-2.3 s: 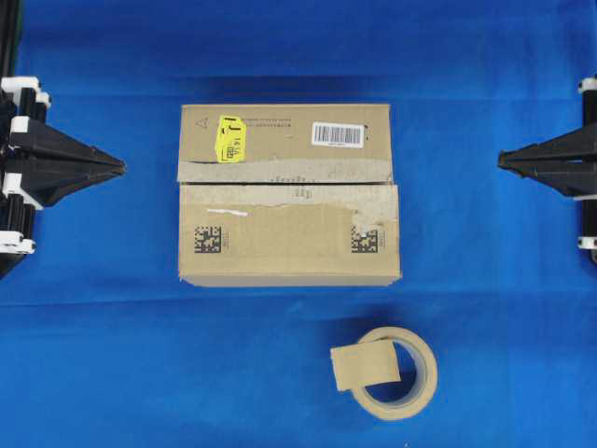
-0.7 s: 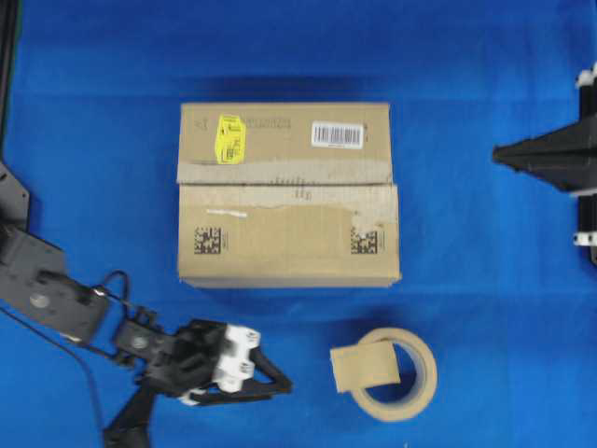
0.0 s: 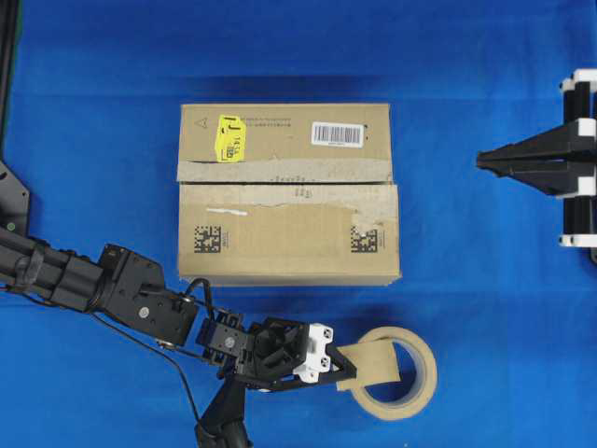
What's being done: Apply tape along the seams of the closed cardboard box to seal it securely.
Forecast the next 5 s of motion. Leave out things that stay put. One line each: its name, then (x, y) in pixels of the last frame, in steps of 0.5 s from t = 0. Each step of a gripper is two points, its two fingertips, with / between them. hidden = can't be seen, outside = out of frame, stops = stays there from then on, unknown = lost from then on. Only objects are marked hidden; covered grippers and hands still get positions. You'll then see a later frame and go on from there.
piece of beige tape: (366, 365) (366, 365) (354, 360) (334, 321) (295, 231) (287, 183) (290, 183) (286, 184) stops
robot's left gripper: (359, 381)/(334, 387) (343, 377)/(339, 378) (342, 372)/(340, 372) (314, 334)/(312, 334) (277, 237)/(276, 238) (274, 188)/(272, 190) (283, 189)/(281, 191) (274, 191)/(272, 192) stops
robot's right gripper: (495, 173)/(493, 152) (490, 175)/(489, 154) (488, 178)/(486, 157) (492, 177)/(490, 156) (499, 170)/(497, 146) (480, 177)/(478, 154) (471, 180)/(470, 157) (427, 184)/(426, 163) (336, 183)/(336, 143) (303, 196)/(304, 144) (297, 206)/(299, 160)

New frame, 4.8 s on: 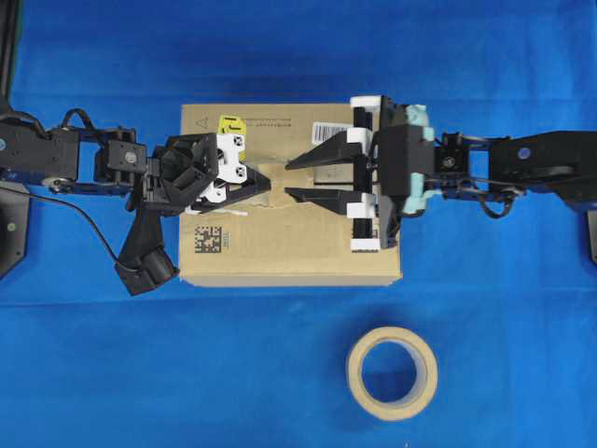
robot's left gripper: (271, 192)/(269, 193) (270, 192)/(267, 193) (267, 192)/(264, 194) (283, 177)/(255, 193) (276, 185)/(245, 198) (269, 186)/(235, 199) (261, 174)/(231, 194) (256, 150)/(246, 190) (270, 168)/(269, 173) (284, 178)/(284, 182) (266, 181)/(266, 185)
robot's right gripper: (298, 203)/(300, 154) (296, 203)/(299, 158) (299, 206)/(303, 162) (301, 206)/(305, 162) (303, 207)/(307, 164) (303, 207)/(307, 164) (307, 207)/(311, 164) (311, 187)/(315, 139) (298, 162)/(300, 144) (276, 173)/(278, 156) (286, 190)/(288, 174)

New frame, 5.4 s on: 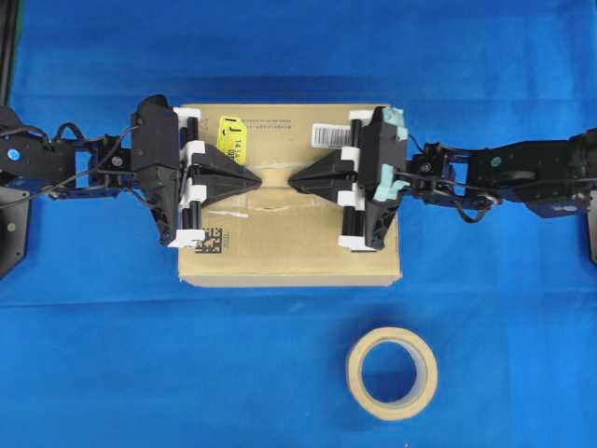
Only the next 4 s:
robot's left gripper: (248, 177)/(248, 180) (231, 176)/(231, 180) (285, 195)/(284, 198) (281, 201)/(281, 204) (251, 205)/(252, 209) (243, 207)/(243, 210) (221, 196)/(221, 200) (149, 191)/(149, 194) (109, 197)/(109, 201)
robot's right gripper: (305, 191)/(308, 176) (329, 184)/(332, 168) (304, 172)/(307, 155) (279, 192)/(281, 176) (303, 206)/(305, 191) (321, 211)/(324, 196) (352, 200)/(353, 182) (441, 198)/(440, 179) (475, 200)/(474, 183)

